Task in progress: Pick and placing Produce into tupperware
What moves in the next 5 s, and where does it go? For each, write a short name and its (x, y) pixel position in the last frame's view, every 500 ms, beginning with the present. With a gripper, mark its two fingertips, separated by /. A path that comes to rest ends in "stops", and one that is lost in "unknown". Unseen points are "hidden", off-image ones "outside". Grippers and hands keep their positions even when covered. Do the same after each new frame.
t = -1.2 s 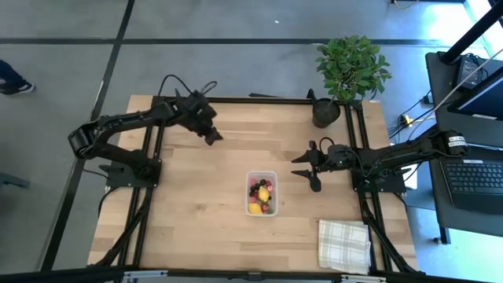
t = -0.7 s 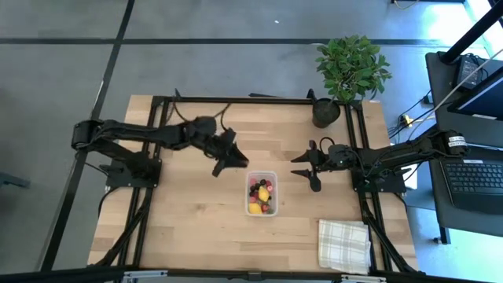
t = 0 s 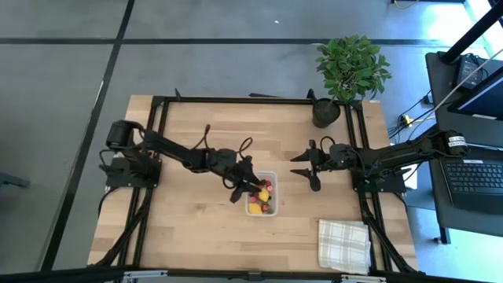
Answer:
robot's left gripper: (263, 185)/(262, 190) (263, 185)/(263, 190) (263, 185)/(263, 190) (264, 185)/(263, 190) (264, 185)/(264, 190) (259, 189)/(255, 197) (236, 143)/(236, 154) (210, 127)/(213, 137) (201, 131)/(204, 140) (196, 133)/(199, 141) (195, 131)/(198, 140)
robot's right gripper: (290, 171)/(290, 161) (290, 171)/(290, 161) (290, 171)/(290, 161) (290, 171)/(290, 161) (290, 171)/(290, 162) (290, 171)/(290, 162) (289, 156)/(291, 146) (298, 141)/(302, 132) (313, 136)/(317, 127) (320, 139)/(323, 130) (318, 141)/(321, 133)

